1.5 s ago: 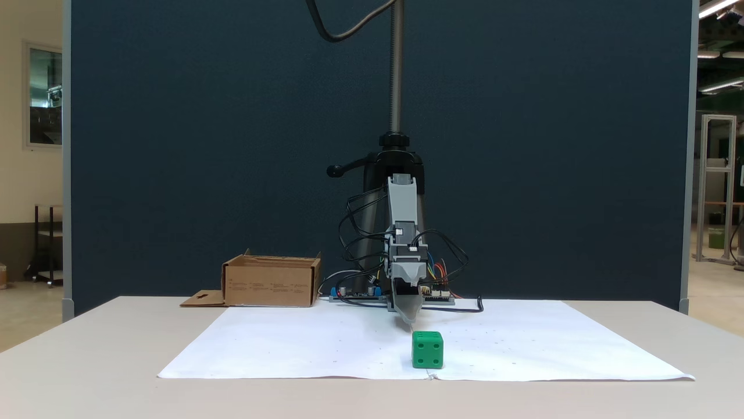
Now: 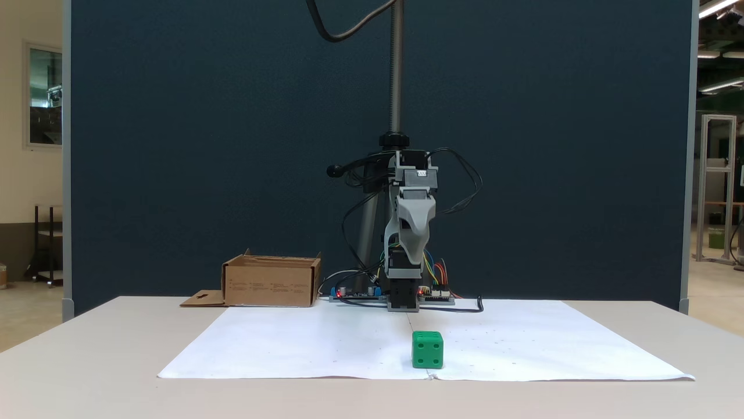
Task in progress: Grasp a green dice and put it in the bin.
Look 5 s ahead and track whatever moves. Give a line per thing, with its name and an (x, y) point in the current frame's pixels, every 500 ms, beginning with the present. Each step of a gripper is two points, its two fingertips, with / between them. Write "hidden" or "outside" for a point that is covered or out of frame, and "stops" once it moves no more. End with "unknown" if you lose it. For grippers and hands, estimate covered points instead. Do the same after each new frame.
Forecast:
green dice: (428, 350) (428, 350) (428, 350) (428, 350) (428, 350) (428, 350) (428, 350) (428, 350) (428, 350) (428, 350) (411, 331)
gripper: (430, 188)/(427, 224) (445, 225)/(436, 253) (457, 249)/(442, 272) (458, 284)/(441, 299) (464, 305)/(444, 319) (466, 320)/(446, 332) (472, 338)/(451, 348) (468, 349)/(448, 357) (457, 362)/(441, 367) (451, 368)/(440, 371) (438, 367)/(431, 369)

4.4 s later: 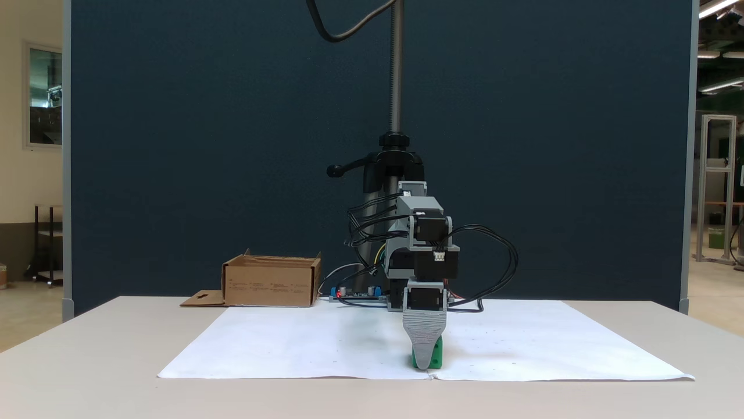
green dice: (428, 350) (427, 348) (354, 270) (286, 224) (272, 234) hidden hidden hidden hidden hidden hidden
gripper: (452, 367)/(440, 370) (448, 369)/(440, 372) (346, 234)/(348, 249) (225, 199)/(238, 213) (223, 205)/(234, 215) (230, 248)/(240, 256) (225, 237)/(242, 252) (215, 137)/(233, 171) (350, 139)/(351, 181) (411, 167)/(406, 209) (408, 165)/(406, 206)

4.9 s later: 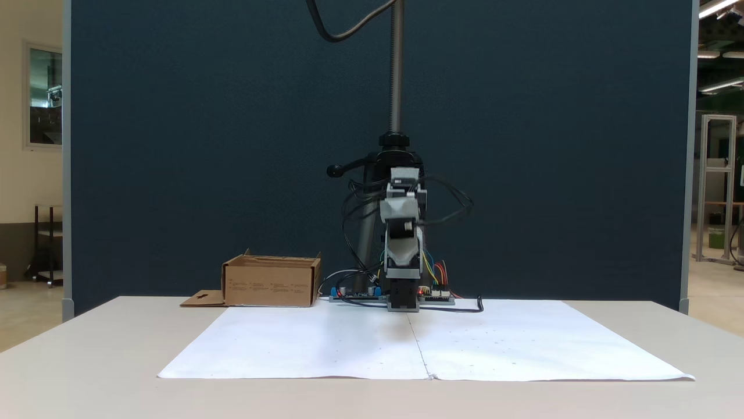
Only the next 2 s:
gripper: (408, 158)/(405, 199) (419, 205)/(421, 244) (415, 191)/(418, 227) (410, 168)/(415, 197) (410, 168)/(415, 197)

